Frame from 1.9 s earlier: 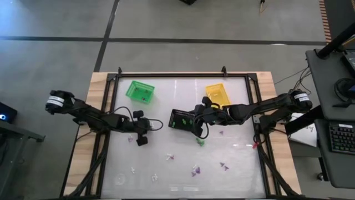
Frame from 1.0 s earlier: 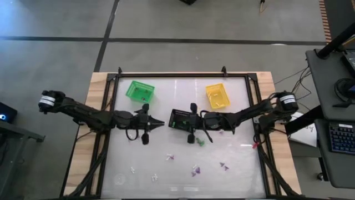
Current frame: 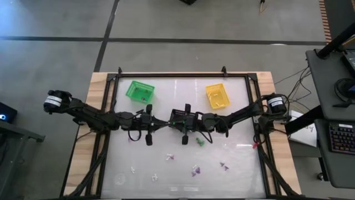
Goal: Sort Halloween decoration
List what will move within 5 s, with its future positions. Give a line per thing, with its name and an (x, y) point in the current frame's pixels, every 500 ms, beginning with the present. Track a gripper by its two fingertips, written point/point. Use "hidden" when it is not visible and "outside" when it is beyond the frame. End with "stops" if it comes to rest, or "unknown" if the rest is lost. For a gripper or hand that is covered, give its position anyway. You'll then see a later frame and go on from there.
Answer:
robot's left gripper: (168, 124)/(168, 124) (168, 124)/(168, 125) (166, 122)/(166, 127) (165, 120)/(166, 125) (165, 120)/(165, 125) (149, 131)/(149, 135) (136, 132)/(136, 138) (135, 134)/(135, 140) (137, 134)/(137, 140) (138, 136)/(138, 138) (140, 137)/(140, 137)
robot's right gripper: (168, 123)/(168, 121) (168, 123)/(168, 123) (182, 107)/(182, 107) (217, 95)/(217, 95) (215, 96)/(218, 95) (213, 98)/(217, 97) stops

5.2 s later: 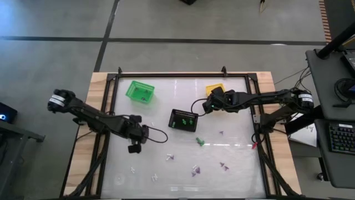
robot's left gripper: (142, 135)/(142, 135) (144, 103)/(144, 103) (135, 89)/(135, 89) (136, 88)/(136, 88) (150, 92)/(150, 92) (155, 102)/(155, 102) stops
robot's right gripper: (212, 100)/(215, 98) (211, 100)/(215, 98) (211, 100)/(215, 98) (210, 101)/(214, 99) (201, 112)/(204, 110) (205, 138)/(205, 134) (204, 143)/(204, 139) (204, 146)/(203, 140) (204, 146)/(203, 142) (204, 145)/(204, 145) (201, 141)/(201, 141)

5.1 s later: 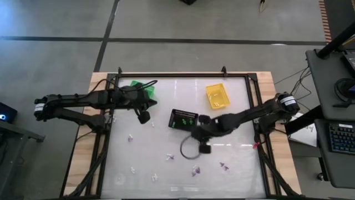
small white bone: (153, 124) (153, 124) (153, 124) (153, 124) (153, 124) hidden hidden hidden hidden hidden (173, 116)
robot's left gripper: (157, 103)/(157, 103) (157, 102)/(157, 102) (157, 102)/(157, 102) (157, 104)/(157, 104) (152, 114)/(152, 114) (151, 120)/(150, 125) (151, 121)/(150, 124) (153, 122)/(152, 125) (152, 123)/(152, 124) (159, 119)/(159, 119) (173, 116)/(173, 116)
robot's right gripper: (196, 137)/(196, 136) (183, 118)/(183, 118) (182, 117)/(182, 116) (181, 118)/(182, 113) (183, 122)/(184, 117) (187, 131)/(188, 126) (193, 130)/(194, 125) (196, 130)/(198, 125) (196, 130)/(197, 125) (184, 134)/(184, 129) (181, 126)/(181, 120)

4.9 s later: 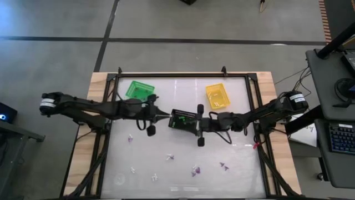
small white bone: (171, 116) (181, 118) (182, 120) (182, 120) (182, 120) (182, 119) (183, 117) hidden hidden hidden (215, 95)
robot's left gripper: (170, 116)/(170, 116) (181, 119)/(181, 119) (182, 120)/(182, 120) (182, 120)/(182, 120) (182, 120)/(182, 120) (182, 119)/(182, 122) (180, 114)/(180, 119) (170, 112)/(171, 117) stops
robot's right gripper: (181, 128)/(181, 122) (181, 124)/(181, 118) (181, 121)/(182, 116) (181, 120)/(181, 118) (181, 119)/(181, 118) (181, 118)/(181, 118) (185, 113)/(185, 113) (218, 96)/(218, 96) (218, 97)/(219, 97) (212, 103)/(216, 101) (207, 129)/(209, 127)

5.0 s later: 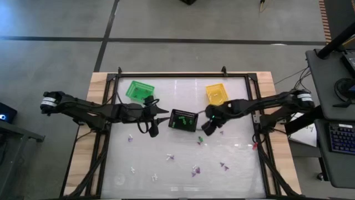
small purple decoration: (221, 132) hidden hidden hidden hidden (190, 110) (169, 95) (153, 89) (145, 90) (145, 96) (146, 99)
robot's left gripper: (169, 112)/(170, 117) (168, 113)/(169, 118) (168, 113)/(169, 118) (168, 113)/(169, 118) (168, 113)/(168, 118) (162, 109)/(163, 114) (147, 99)/(147, 104) (140, 98)/(141, 103) (140, 98)/(140, 103) (140, 98)/(141, 103) (145, 107)/(146, 111)
robot's right gripper: (207, 129)/(209, 127) (222, 134)/(225, 131) (220, 134)/(223, 131) (221, 132)/(221, 132) (219, 129)/(219, 129) (191, 110)/(191, 110) (172, 90)/(172, 90) (153, 86)/(154, 86) (146, 89)/(146, 89) (143, 92)/(145, 89) (157, 100)/(158, 97)

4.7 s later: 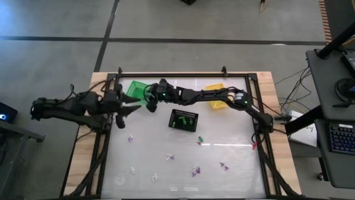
robot's left gripper: (141, 101)/(142, 106) (143, 112)/(145, 116) (136, 133)/(138, 136) (127, 137)/(128, 141) (129, 137)/(130, 141) (128, 137)/(129, 141) (130, 139)/(131, 140) (131, 140)/(132, 141) (129, 139)/(131, 142) stops
robot's right gripper: (146, 95)/(148, 91) (166, 106)/(167, 103) (180, 107)/(182, 103) (182, 108)/(183, 105) stops

